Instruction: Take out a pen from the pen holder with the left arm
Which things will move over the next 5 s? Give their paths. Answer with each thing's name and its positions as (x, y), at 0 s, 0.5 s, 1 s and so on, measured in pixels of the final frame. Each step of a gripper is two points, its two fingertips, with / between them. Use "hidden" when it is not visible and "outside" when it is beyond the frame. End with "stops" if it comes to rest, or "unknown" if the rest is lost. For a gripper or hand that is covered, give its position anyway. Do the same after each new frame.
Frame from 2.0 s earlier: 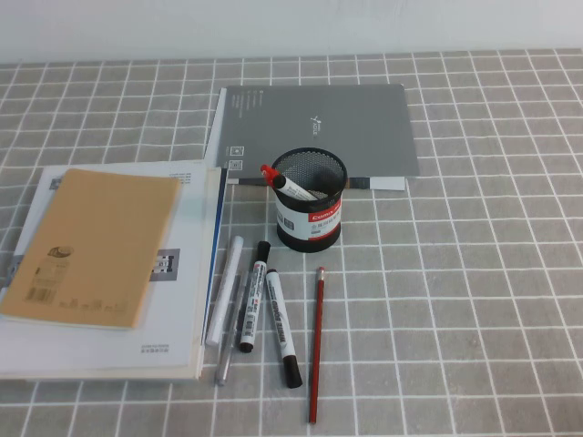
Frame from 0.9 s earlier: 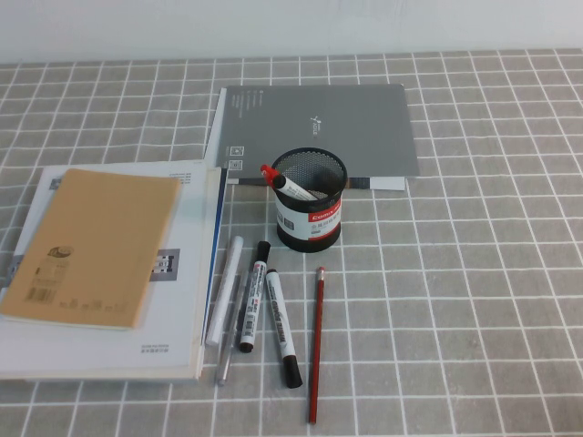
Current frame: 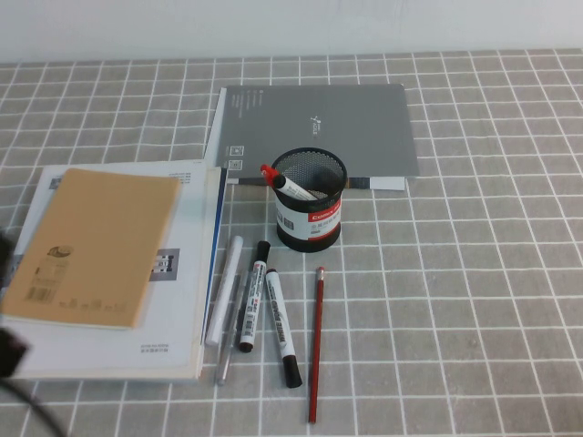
black gripper: outside outside (255, 190)/(260, 197) (236, 193)/(243, 198) (227, 194)/(234, 199) (233, 185)/(242, 190) (249, 184)/(270, 193) (265, 192)/(305, 208) (253, 195)/(294, 206) (277, 172)/(319, 181) (289, 165)/(321, 174)

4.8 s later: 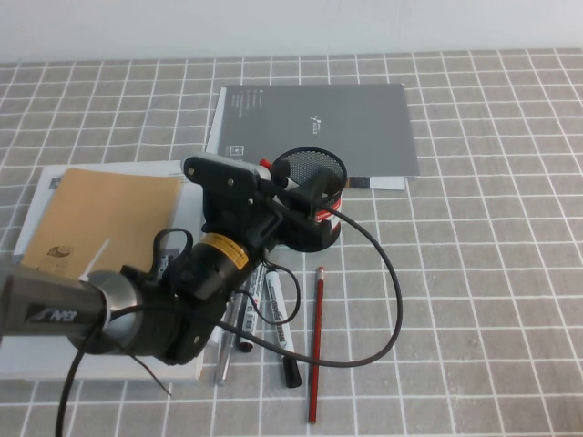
white marker with black cap: (302, 191) (302, 189) (286, 160) (271, 130) (275, 170) (290, 257) (306, 344) (380, 342) (394, 341) stops
black gripper: (284, 164)/(326, 174) (297, 166)/(314, 175) (275, 122)/(295, 132) (253, 79)/(276, 90) (255, 114)/(279, 122) (274, 202)/(297, 204) (293, 290)/(314, 287) (277, 230)/(304, 234) (250, 238)/(273, 244) (221, 263)/(237, 269) (18, 343)/(32, 347)

